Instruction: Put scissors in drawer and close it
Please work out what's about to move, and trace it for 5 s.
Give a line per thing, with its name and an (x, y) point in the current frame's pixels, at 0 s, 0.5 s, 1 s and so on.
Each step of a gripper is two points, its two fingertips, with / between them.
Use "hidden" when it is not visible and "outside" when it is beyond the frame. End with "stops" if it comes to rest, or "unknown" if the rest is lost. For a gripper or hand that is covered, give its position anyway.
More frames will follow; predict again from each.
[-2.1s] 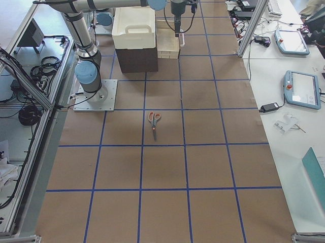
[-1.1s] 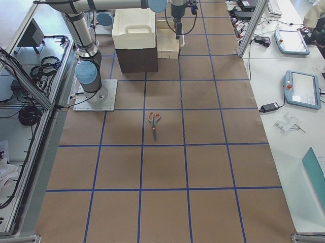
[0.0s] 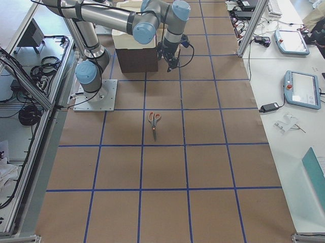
robot's right gripper: (159, 61)/(168, 72) (148, 84)/(161, 93) (141, 105)/(155, 111) (141, 117)/(156, 119) (144, 122)/(158, 122) (144, 125)/(159, 124) (144, 125)/(158, 125) (146, 126)/(156, 125) (149, 126)/(153, 126) (149, 126)/(153, 126) (144, 125)/(157, 125)

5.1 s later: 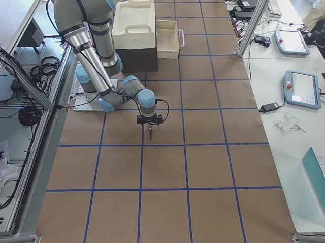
orange-handled scissors: (151, 124) (151, 124) (152, 124) (152, 124) (160, 116) (166, 94) (172, 71) (177, 48) (176, 38) (173, 30) (171, 27)
robot's right gripper: (144, 125)/(158, 125) (147, 126)/(155, 126) (148, 126)/(154, 126) (150, 125)/(155, 125) (158, 118)/(162, 118) (169, 100)/(174, 99) (177, 74)/(182, 73) (174, 52)/(179, 51) (169, 38)/(174, 38) (169, 29)/(173, 29) (169, 29)/(173, 29)

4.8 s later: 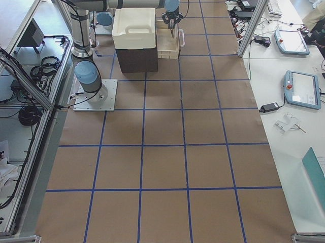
orange-handled scissors: (172, 25) (171, 30) (170, 34) (170, 35) (169, 37) stops
robot's right gripper: (169, 28)/(173, 28) (168, 31)/(172, 31) (167, 34)/(171, 34) (167, 36)/(170, 36) (165, 36)/(172, 36) (162, 34)/(175, 35) (164, 27)/(176, 28) (167, 21)/(180, 23) (171, 23)/(184, 27) (169, 24)/(180, 31) (171, 23)/(178, 31)

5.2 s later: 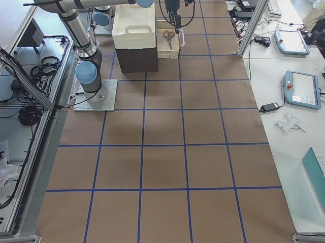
orange-handled scissors: (169, 38) (169, 38) (169, 38) (169, 38) (169, 38) (168, 38) (167, 38) (166, 38) (164, 38) stops
wooden drawer with white handle: (168, 39) (168, 39) (168, 39) (168, 39) (168, 39) (167, 39) (166, 39) (165, 39) (163, 39) stops
robot's left gripper: outside/(185, 3) (188, 12)/(189, 19) (189, 25)/(190, 33) (186, 29)/(186, 37) (183, 28)/(185, 36) (182, 27)/(184, 35) (181, 26)/(183, 34) (178, 25)/(180, 33) (175, 24)/(178, 32) stops

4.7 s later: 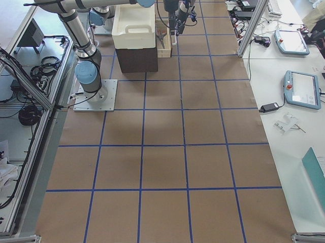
wooden drawer with white handle: (160, 39) (160, 39) (160, 39) (160, 39) (157, 39) (155, 39) (153, 39) (151, 39) (150, 39) stops
robot's left gripper: (172, 24)/(175, 33) (175, 26)/(178, 34) (173, 26)/(176, 34) (170, 26)/(174, 34) (168, 25)/(172, 33) (165, 24)/(170, 33) (163, 24)/(167, 33) (161, 24)/(165, 33) (159, 24)/(163, 34) stops

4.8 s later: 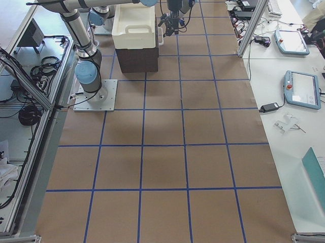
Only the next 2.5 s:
robot's left gripper: (157, 23)/(161, 33) (157, 23)/(161, 33) (165, 22)/(169, 31) (183, 4)/(185, 12) outside outside

